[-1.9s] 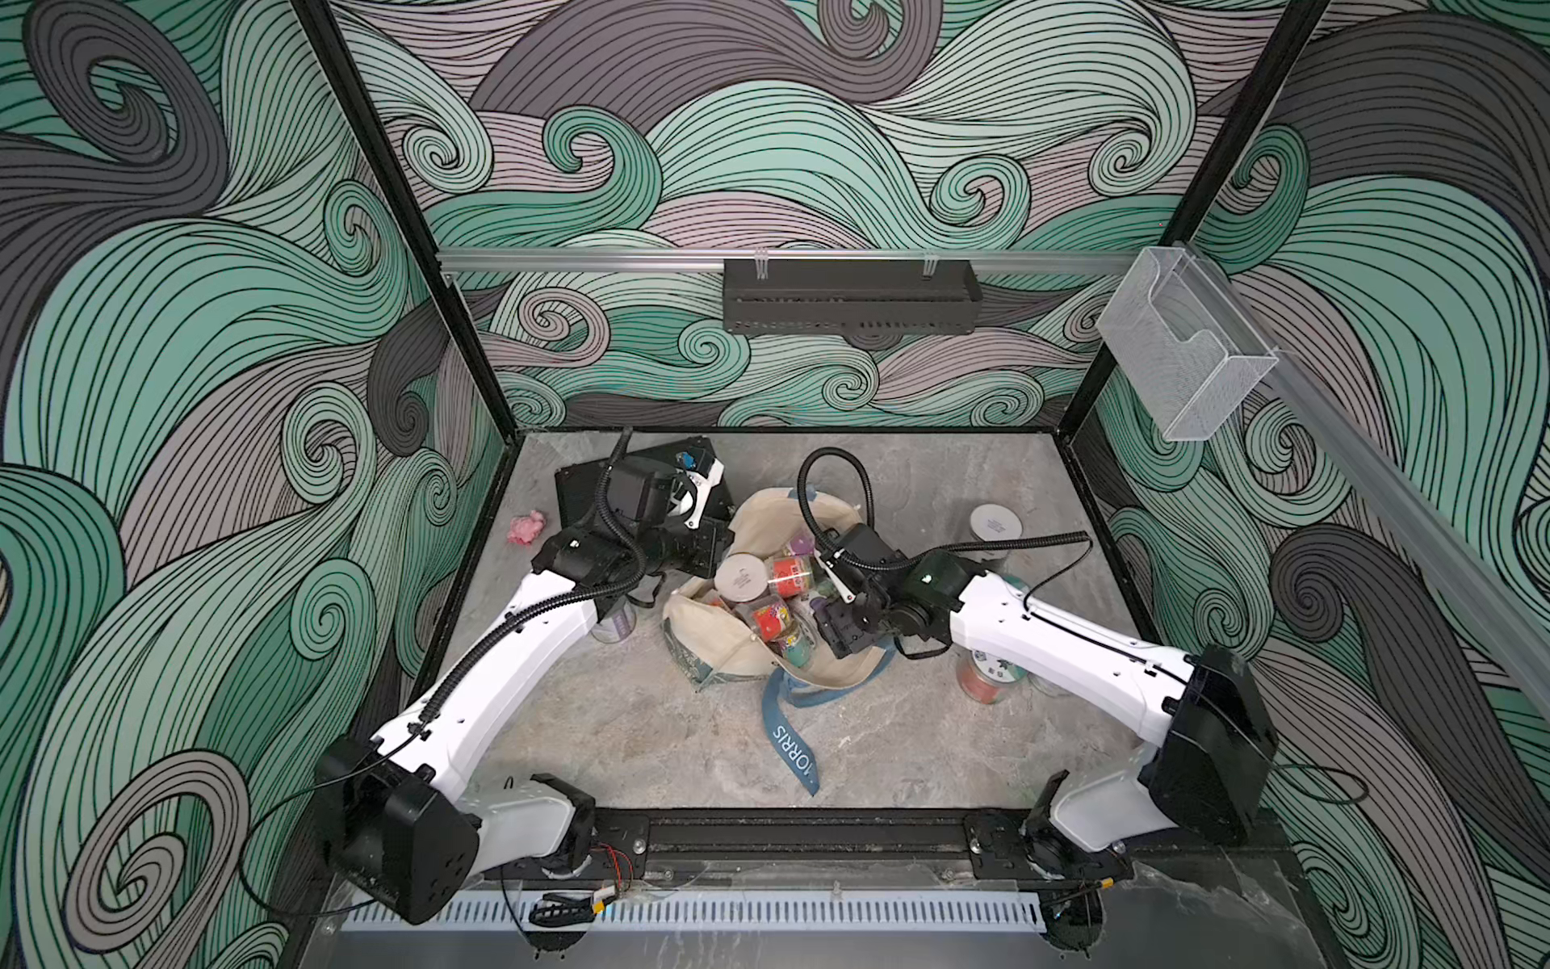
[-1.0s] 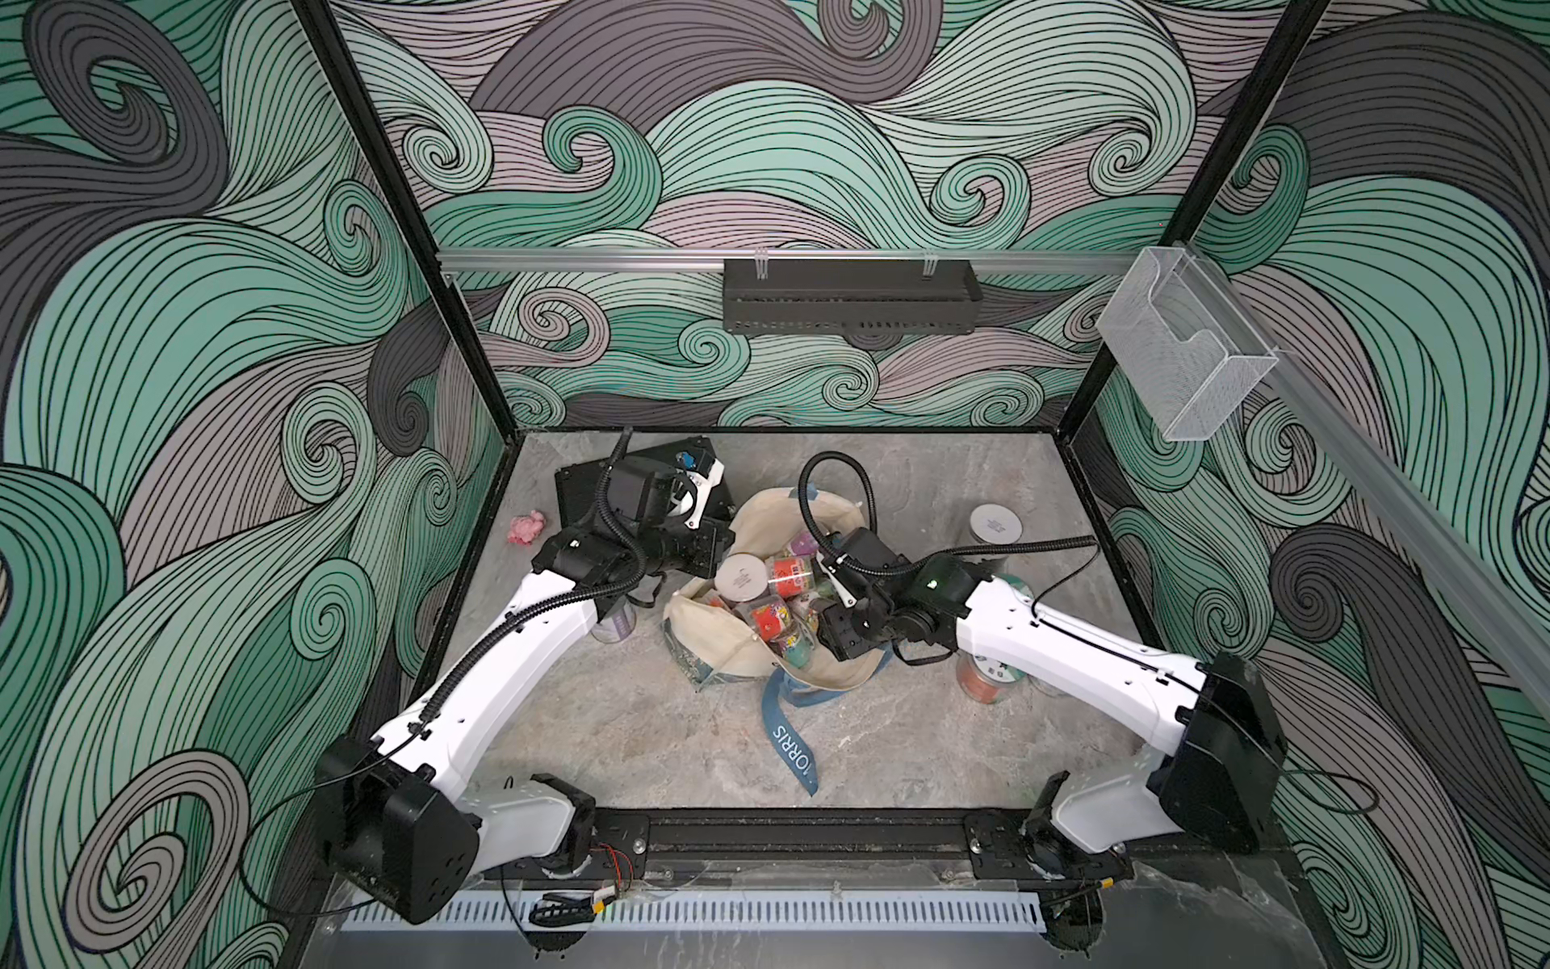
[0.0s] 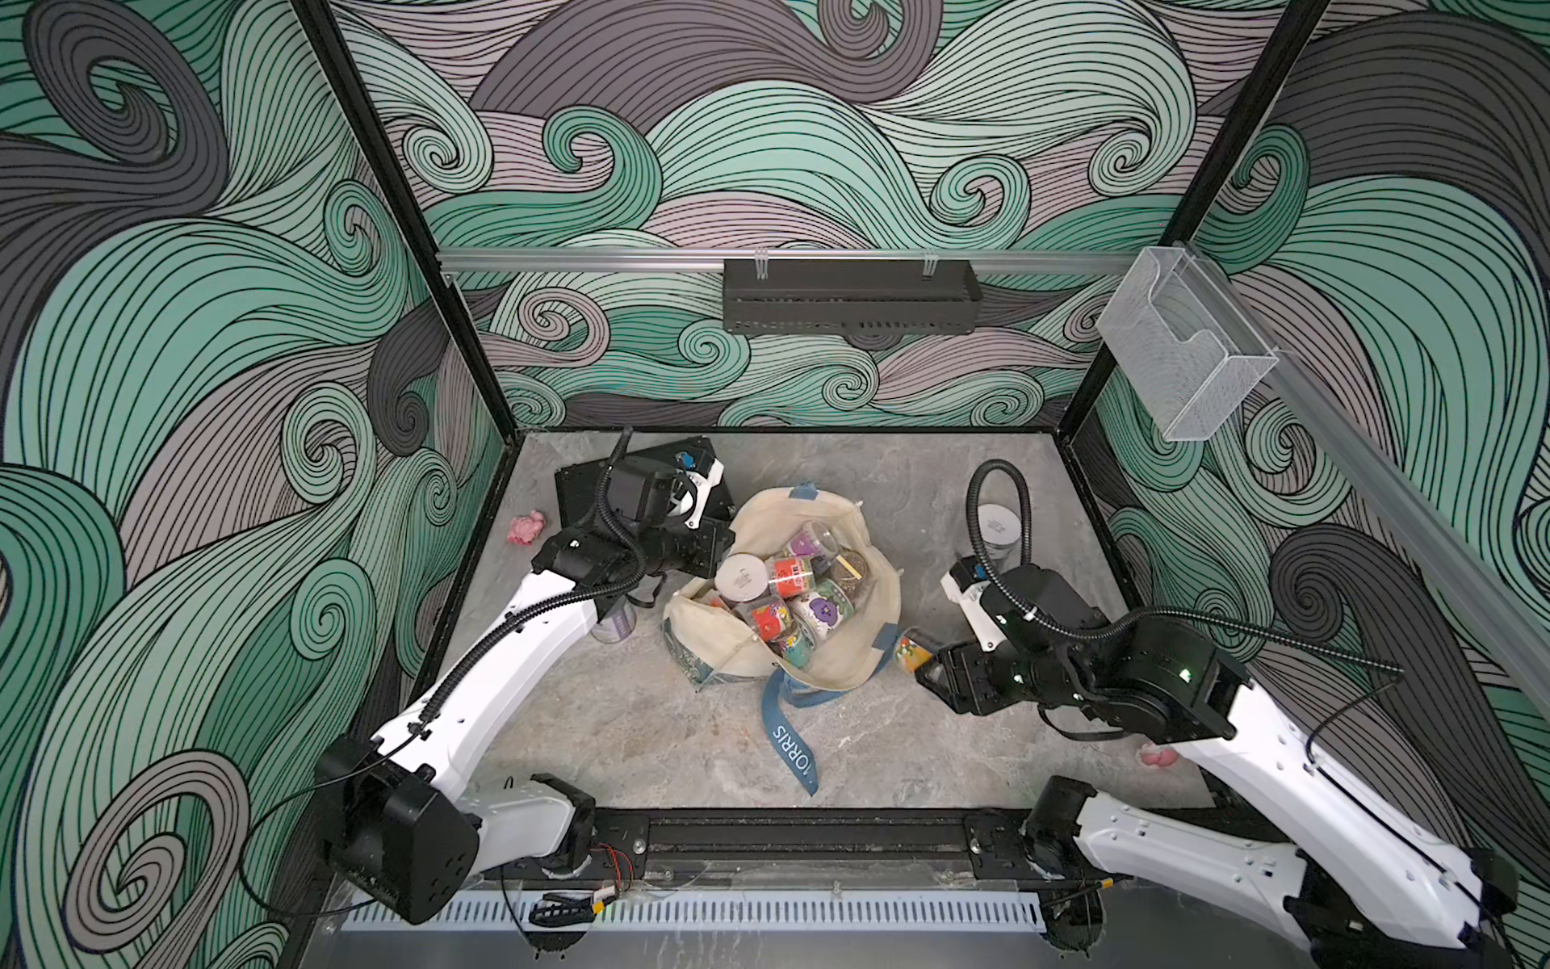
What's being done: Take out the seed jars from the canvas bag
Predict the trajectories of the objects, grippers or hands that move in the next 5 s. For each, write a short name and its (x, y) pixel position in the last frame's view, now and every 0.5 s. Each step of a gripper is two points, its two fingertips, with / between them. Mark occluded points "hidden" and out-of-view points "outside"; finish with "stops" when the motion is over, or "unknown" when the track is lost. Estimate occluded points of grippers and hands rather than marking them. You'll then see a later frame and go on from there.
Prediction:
clear seed jar with yellow label: (918, 649) (941, 710) (959, 734) (950, 732) (942, 731) stops
clear seed jar with red label: (734, 608) (734, 608) (734, 608) (734, 608) (734, 608) (734, 608) (734, 608) (731, 610) (725, 620) (739, 633) (749, 646)
robot's right gripper: (925, 673)/(964, 660) (943, 728)/(986, 716) (942, 741)/(983, 726) (931, 739)/(973, 722) (923, 736)/(967, 719) (918, 737)/(966, 717) (898, 684)/(947, 667) (780, 634)/(798, 628) (723, 663)/(739, 653) (773, 660)/(801, 639) (793, 608)/(832, 591)

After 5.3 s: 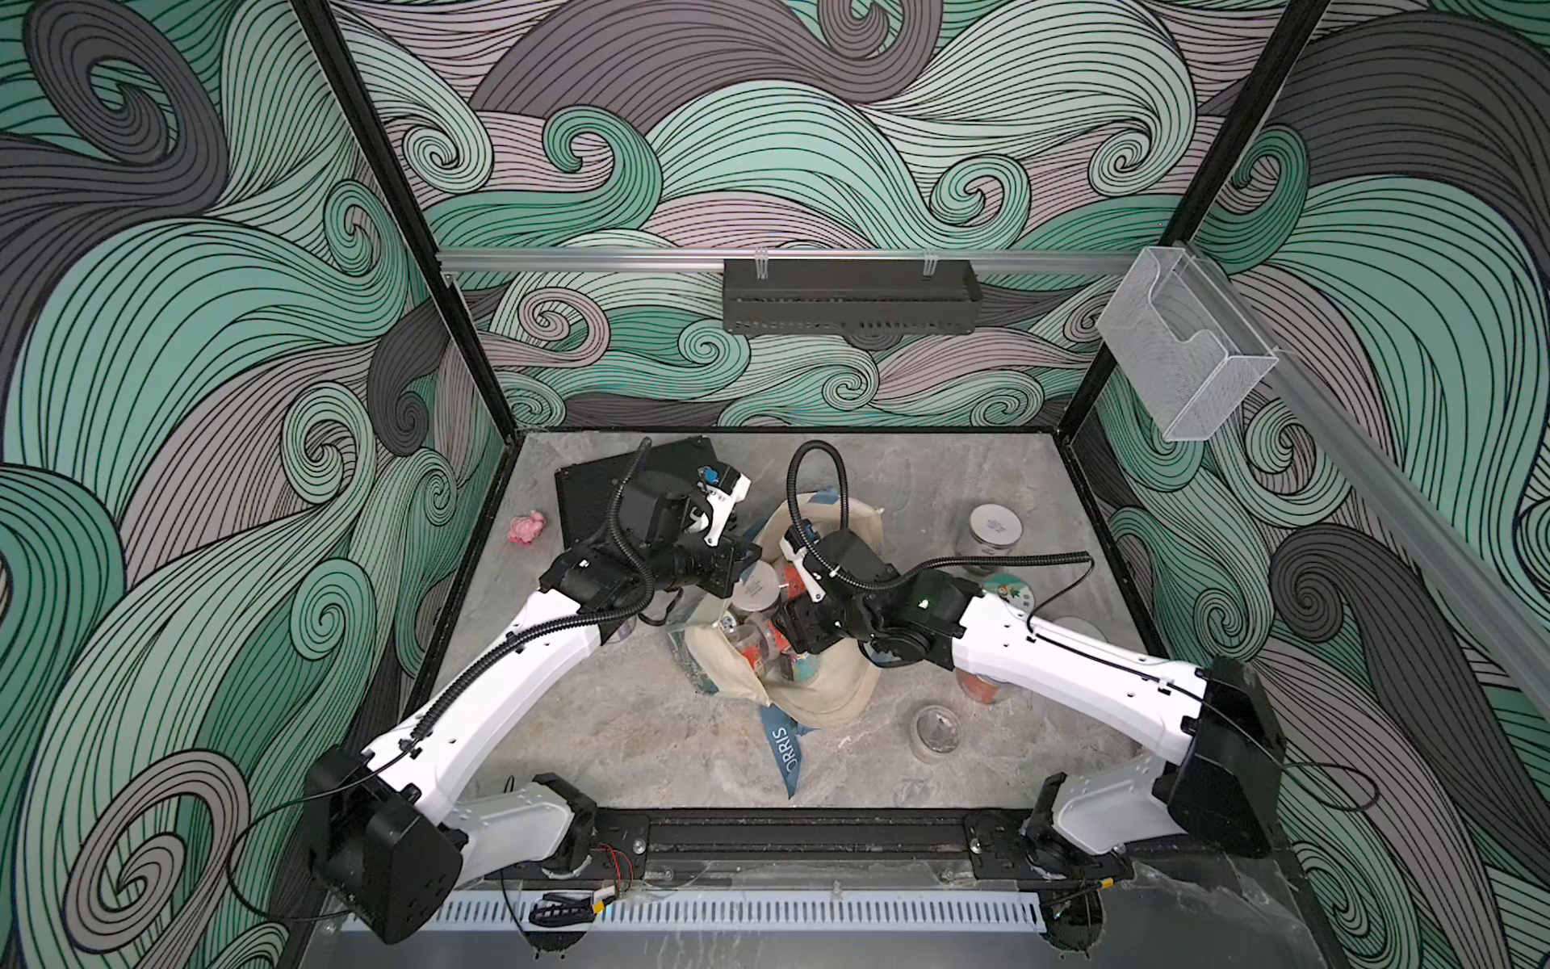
clear seed jar with red label: (780, 632) hidden hidden hidden (787, 584) (802, 566) (808, 550) (799, 555) stops
clear seed jar with red label: (751, 649) (751, 649) (751, 649) (751, 649) (747, 628) (751, 613) hidden hidden hidden hidden hidden
robot's left gripper: (757, 552)/(760, 553) (757, 552)/(760, 554) (755, 551)/(758, 553) (754, 552)/(757, 553) (731, 538)/(774, 558) (736, 529)/(790, 561) (760, 555)/(806, 591) (770, 561)/(810, 595) (774, 565)/(805, 591) (770, 558)/(812, 592) (780, 549)/(813, 575)
robot's right gripper: (777, 618)/(814, 598) (761, 644)/(807, 616) (767, 642)/(807, 621) (768, 635)/(803, 620) (782, 604)/(816, 598) (814, 567)/(840, 576) (815, 552)/(830, 570) (810, 556)/(821, 577) (799, 564)/(811, 585) stops

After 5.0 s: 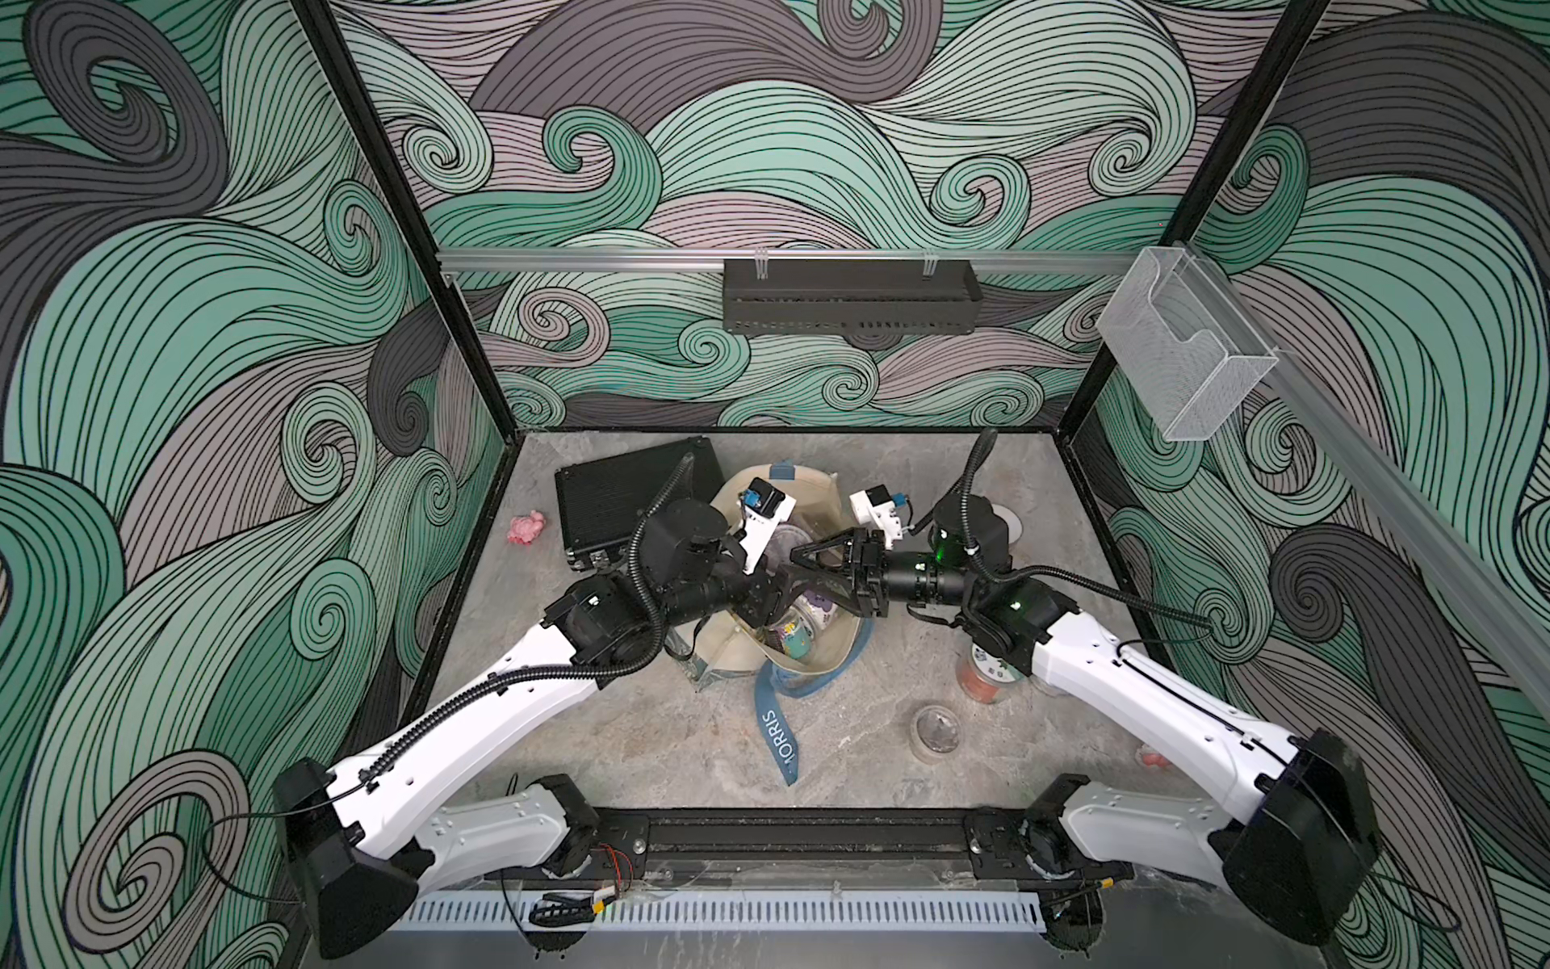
clear seed jar with red label: (787, 555) (792, 552) (857, 559) (954, 574) hidden hidden hidden hidden (937, 613) stops
robot's left gripper: (780, 549)/(813, 575) (782, 547)/(817, 574) (844, 545)/(878, 574) (937, 565)/(971, 593) (930, 580)/(964, 603) (925, 593)/(958, 613) (924, 588)/(978, 615) (911, 509)/(978, 541) (690, 499)/(759, 516) (651, 551)/(709, 555) (672, 565)/(714, 569)
robot's right gripper: (792, 561)/(802, 583) (812, 555)/(831, 587) (985, 559)/(1027, 591) (1041, 588)/(1099, 625) (1032, 596)/(1092, 631) (1022, 599)/(1081, 633) (1019, 600)/(1079, 634) (1005, 595)/(1062, 621) (887, 581)/(939, 589) (764, 578)/(827, 557) (749, 580)/(804, 551)

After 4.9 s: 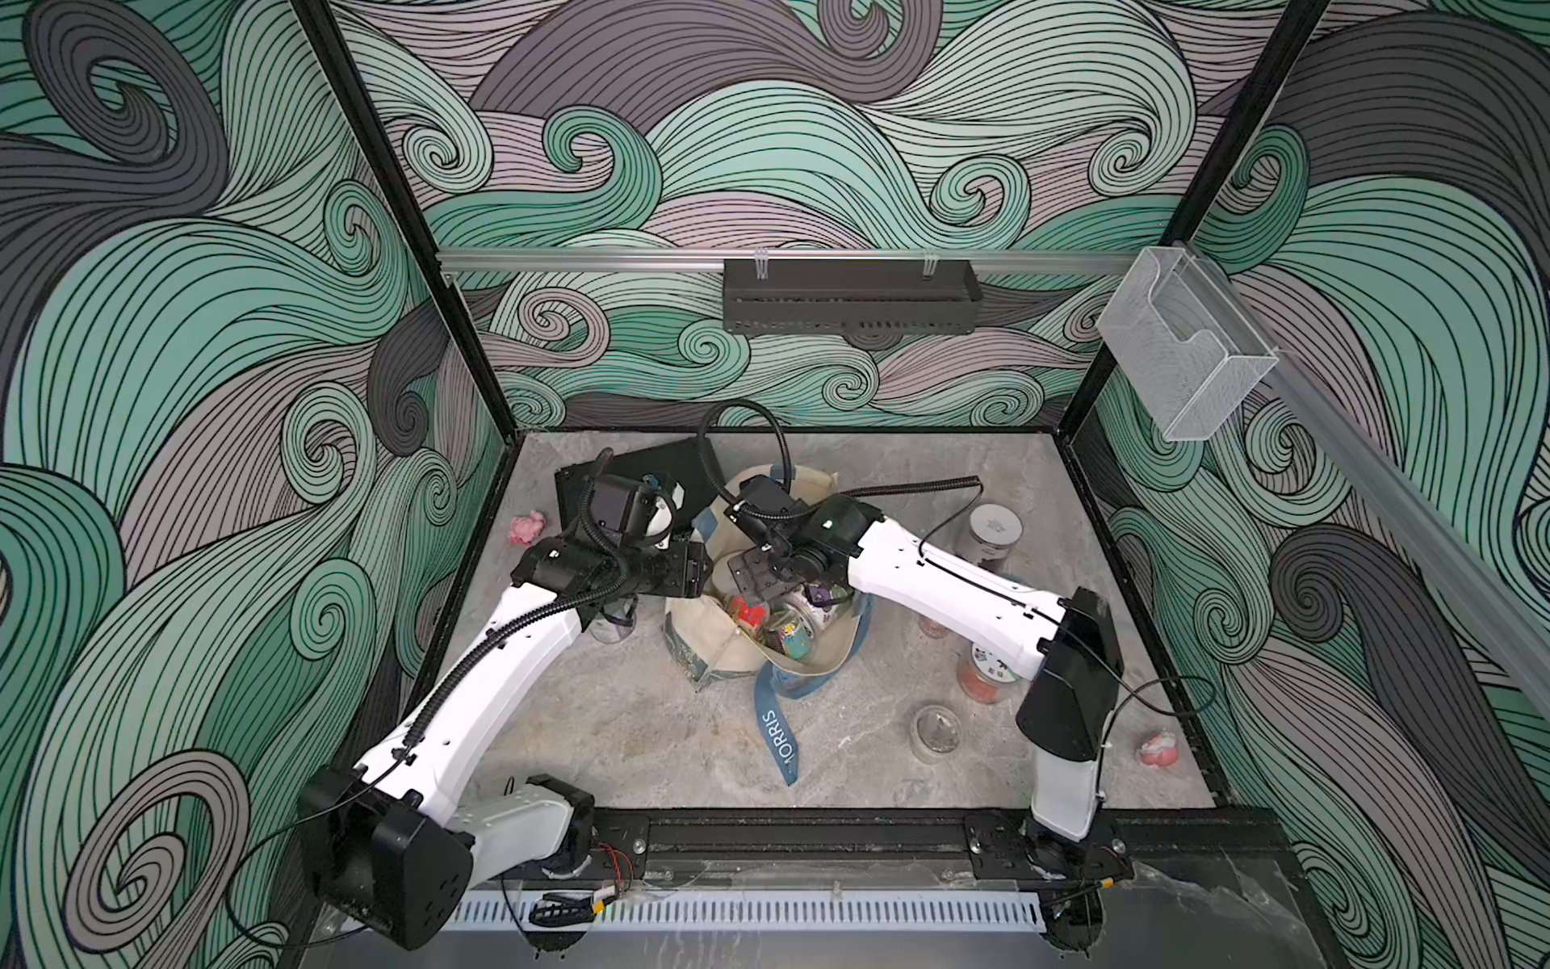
clear seed jar with red label: hidden hidden hidden hidden hidden (797, 535) (787, 544) (758, 563) (743, 562) (730, 568) (722, 567)
robot's left gripper: (666, 564)/(712, 568) (679, 563)/(718, 567) (680, 562)/(718, 567) (680, 562)/(719, 567) (680, 562)/(720, 567) (674, 555)/(732, 566) (717, 553)/(765, 584) (720, 554)/(767, 592) (727, 572)/(754, 594) (720, 564)/(764, 599) (726, 563)/(756, 587)
robot's right gripper: (747, 578)/(804, 550) (761, 578)/(808, 555) (765, 578)/(808, 560) (772, 574)/(815, 559) (778, 568)/(821, 556) (782, 547)/(821, 544) (792, 543)/(812, 561) (758, 561)/(771, 582) (747, 562)/(760, 583) (737, 568)/(751, 588) (727, 572)/(740, 594)

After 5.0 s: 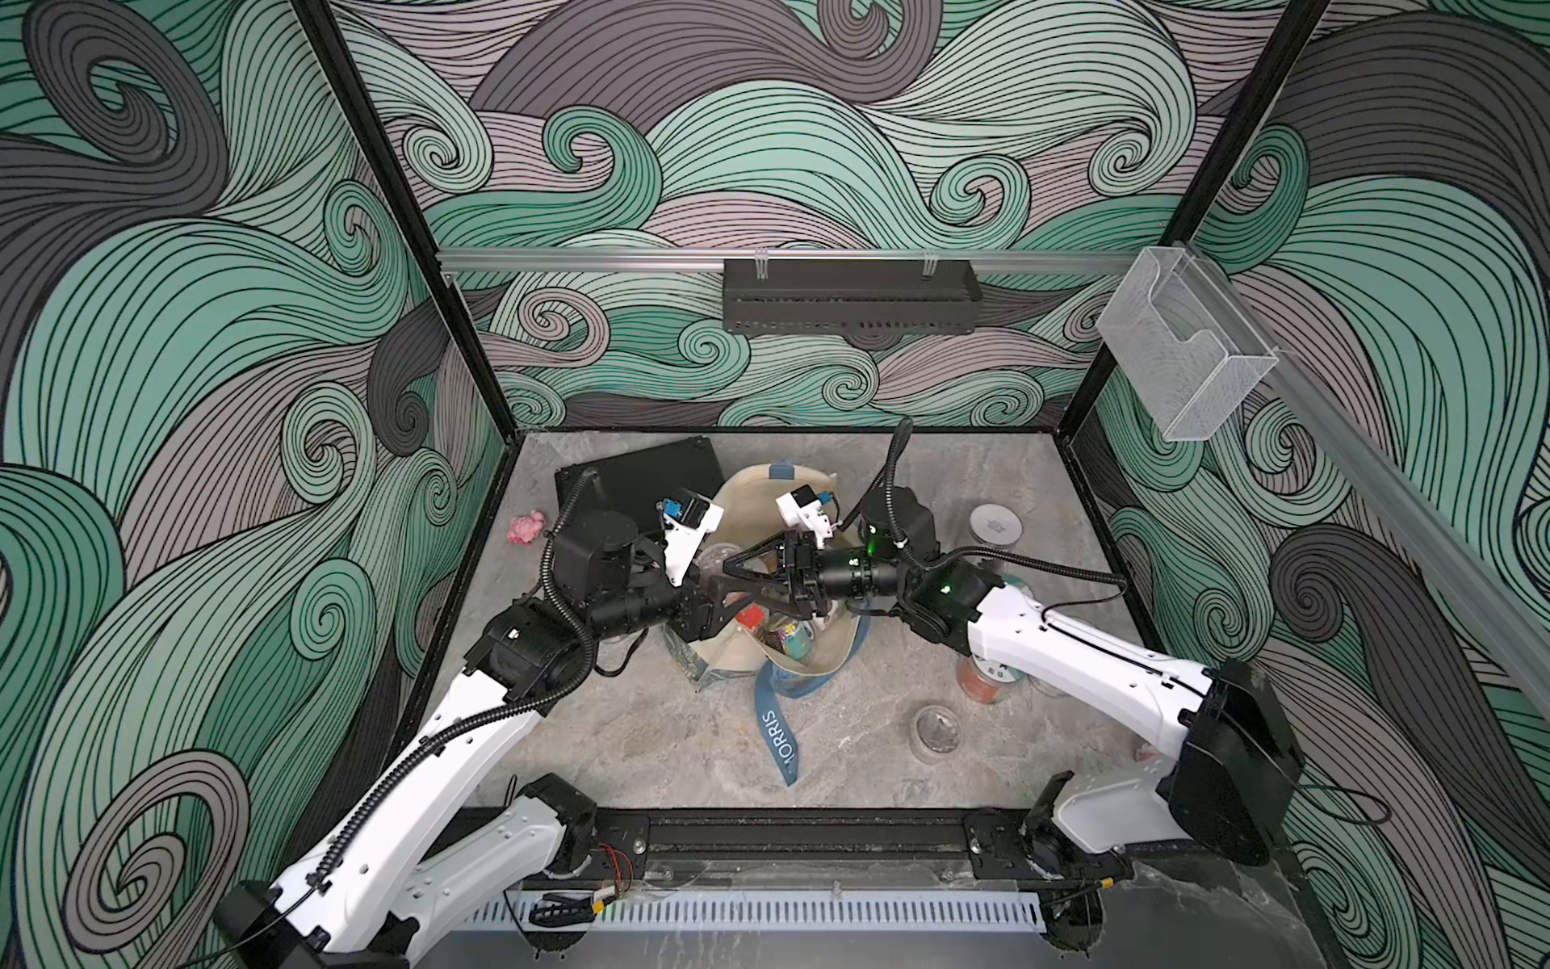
clear seed jar with red label: (722, 567) (710, 564) hidden hidden hidden hidden (547, 613) (547, 613) hidden hidden hidden
robot's left gripper: (726, 563)/(756, 587) (708, 557)/(744, 578) (600, 517)/(648, 514) (500, 547)/(540, 522) (510, 612)/(541, 584) (522, 627)/(556, 590) (510, 608)/(554, 557) (570, 511)/(630, 484) (657, 512)/(711, 507) (715, 542)/(740, 547) (733, 561)/(737, 563)
robot's right gripper: (727, 572)/(740, 594) (750, 555)/(773, 587) (820, 566)/(852, 586) (842, 587)/(877, 603) (846, 591)/(881, 607) (845, 590)/(880, 607) (846, 595)/(883, 610) (813, 574)/(850, 582) (751, 632)/(779, 628) (759, 636)/(794, 623) (769, 600)/(811, 590)

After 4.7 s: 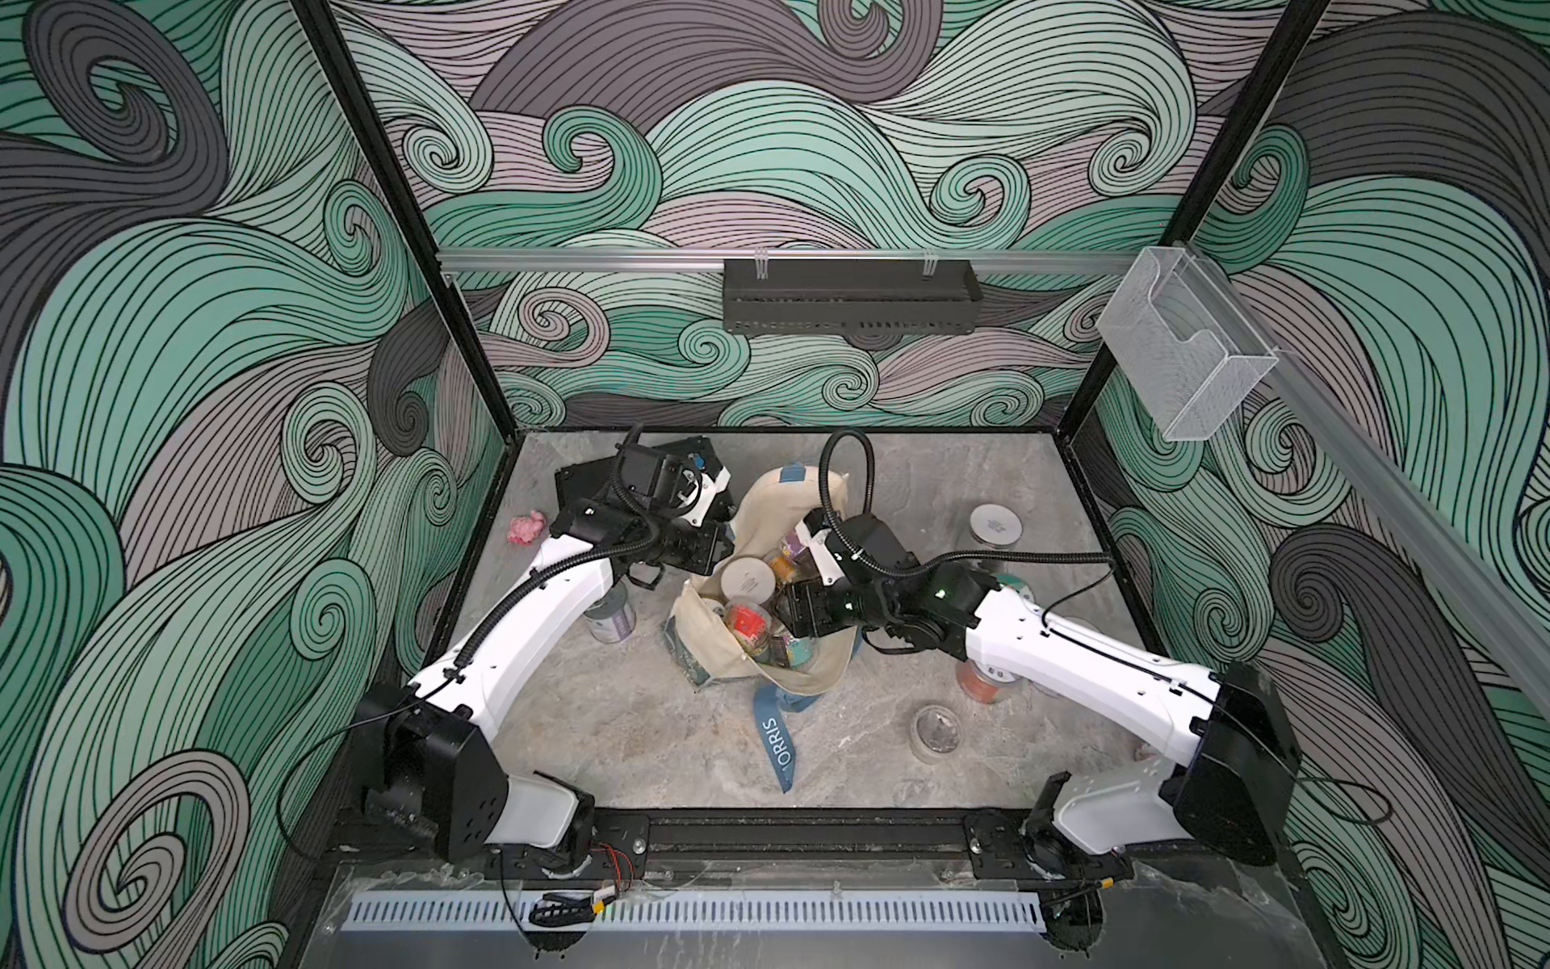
beige canvas bag with blue straps: (768, 586) (773, 598) (777, 596) (782, 613) (782, 615) (782, 615) (781, 615) (769, 605) (752, 587) stops
robot's left gripper: (727, 549)/(732, 550) (735, 562)/(739, 563) (736, 560)/(740, 562) (740, 541)/(744, 543) (741, 540)/(745, 542) (742, 540)/(746, 542) (736, 537)/(740, 539) (713, 526)/(717, 527) (675, 514)/(679, 515) stops
robot's right gripper: (771, 608)/(811, 597) (759, 605)/(803, 592) (723, 667)/(764, 643) (723, 651)/(768, 634) (728, 628)/(777, 636) (716, 626)/(763, 637) (721, 627)/(759, 633) (748, 581)/(786, 579) (873, 498)/(912, 504) (865, 520)/(903, 522) (871, 518)/(907, 520)

